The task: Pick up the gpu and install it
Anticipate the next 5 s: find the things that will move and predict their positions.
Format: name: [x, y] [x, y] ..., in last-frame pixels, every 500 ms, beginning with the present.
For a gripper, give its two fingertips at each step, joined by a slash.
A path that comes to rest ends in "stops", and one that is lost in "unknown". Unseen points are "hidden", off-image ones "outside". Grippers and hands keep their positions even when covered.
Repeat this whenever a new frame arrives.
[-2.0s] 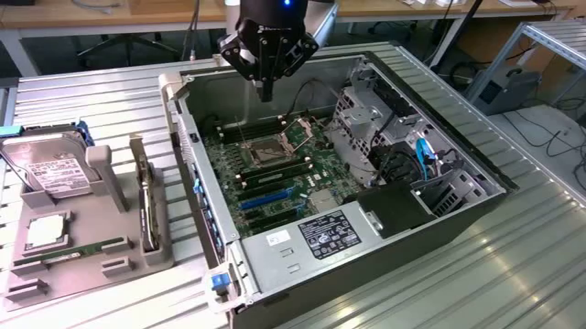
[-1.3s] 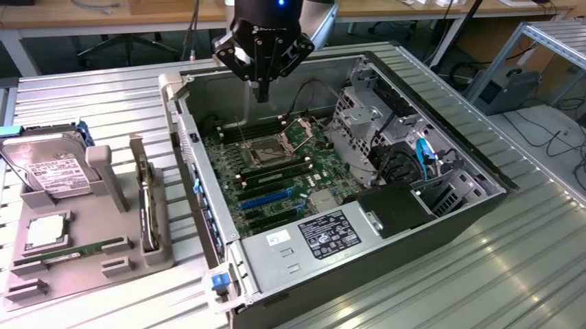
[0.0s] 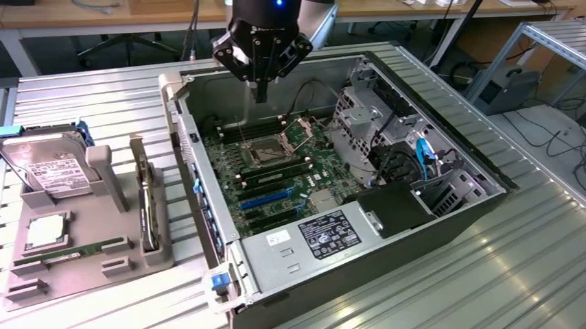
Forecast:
gripper: [259, 100]/[259, 100] [258, 100]/[258, 100] [257, 100]/[257, 100] [256, 100]/[255, 100] [254, 101]/[253, 101] [251, 101]/[251, 101] [249, 101]/[249, 102] [247, 102]/[246, 102] [245, 102]/[245, 102] stops

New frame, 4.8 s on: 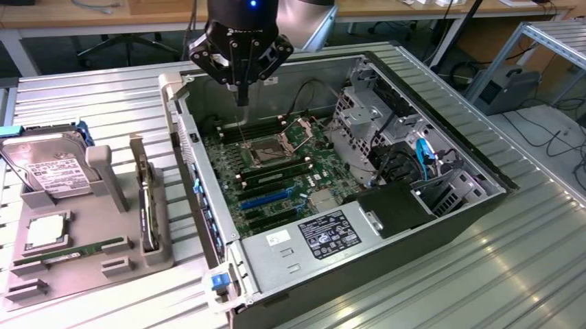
gripper: [242, 103]/[242, 103] [240, 103]/[240, 103] [238, 103]/[238, 103] [236, 104]/[235, 104] [234, 104]/[234, 104] [232, 104]/[232, 104] [231, 105]/[230, 105] [229, 105]/[229, 105] stops

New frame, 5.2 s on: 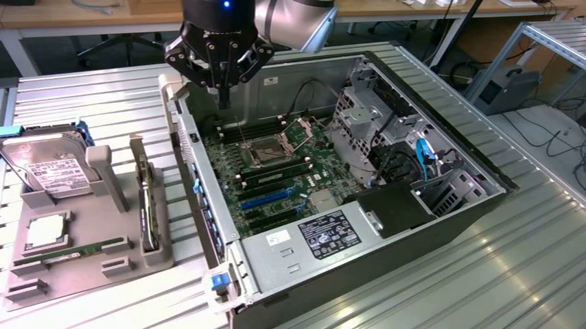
gripper: [224, 106]/[223, 106] [222, 106]/[222, 106] [221, 106]/[220, 106] [219, 107]/[219, 107] [218, 107]/[217, 107] [216, 107]/[215, 107] [215, 107]/[214, 108] stops

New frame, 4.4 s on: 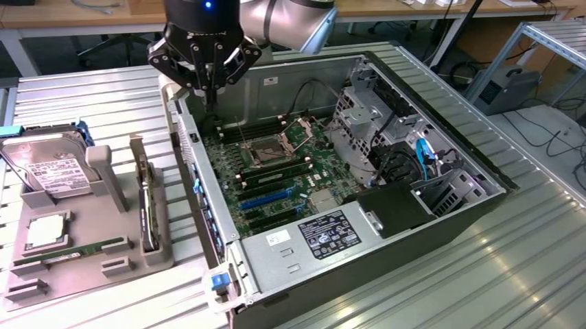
gripper: [211, 108]/[211, 108] [210, 108]/[210, 108] [209, 108]/[209, 108] [208, 109]/[208, 109] [207, 109]/[207, 109] [206, 109]/[205, 109] [205, 109]/[204, 109] [203, 110]/[202, 110] [201, 110]/[200, 110] stops

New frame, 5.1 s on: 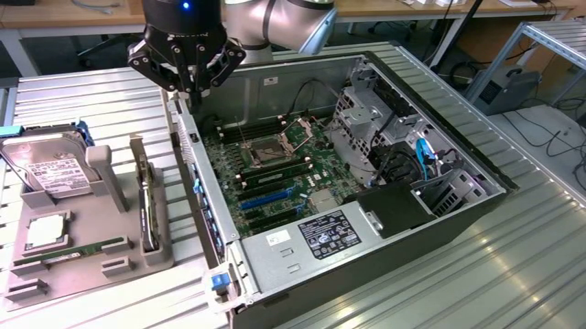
gripper: [197, 111]/[196, 111] [195, 111]/[195, 111] [194, 111]/[194, 111] [193, 111]/[192, 111] [191, 112]/[191, 112] [190, 112]/[190, 112] [189, 112]/[188, 112] [187, 112]/[187, 112] [185, 113]/[185, 113] stops

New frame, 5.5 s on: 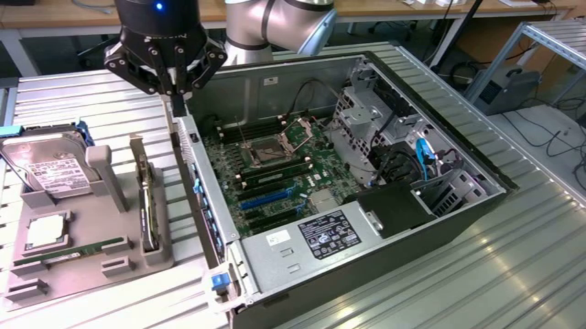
gripper: [180, 114]/[180, 114] [178, 114]/[178, 114] [177, 114]/[176, 114] [175, 114]/[175, 114] [174, 115]/[173, 115] [173, 115]/[172, 115] [171, 115]/[171, 115] [170, 115]/[169, 115] stops

